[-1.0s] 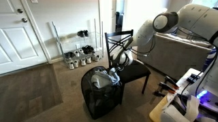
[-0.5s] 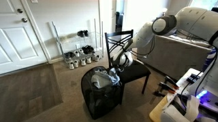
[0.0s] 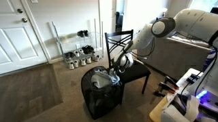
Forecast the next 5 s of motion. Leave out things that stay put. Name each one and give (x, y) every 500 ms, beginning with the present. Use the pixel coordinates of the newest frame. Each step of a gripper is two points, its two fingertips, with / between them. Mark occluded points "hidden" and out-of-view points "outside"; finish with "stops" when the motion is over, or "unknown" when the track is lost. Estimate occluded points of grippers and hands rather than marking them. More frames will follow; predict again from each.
gripper: (115, 74)/(114, 72) (116, 70)/(116, 70) (117, 68)/(117, 68) (118, 69)/(116, 65) (117, 72)/(113, 67) (116, 75)/(112, 70) (116, 73)/(112, 68) (116, 73)/(113, 70) (115, 72)/(113, 71) (114, 71)/(114, 71) (113, 68)/(113, 68)

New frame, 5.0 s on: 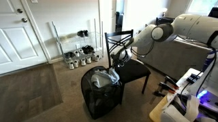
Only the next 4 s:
gray cloth: (105, 78) (105, 77) (105, 77) (105, 80) (105, 83) (105, 83) (105, 81) stops
gripper: (113, 68)/(113, 68) (110, 63)/(110, 63) (104, 62)/(104, 62) (103, 73)/(103, 73) (103, 81)/(103, 81) (102, 82)/(100, 80) (103, 79)/(98, 75) (105, 69)/(99, 63) (111, 63)/(106, 57)

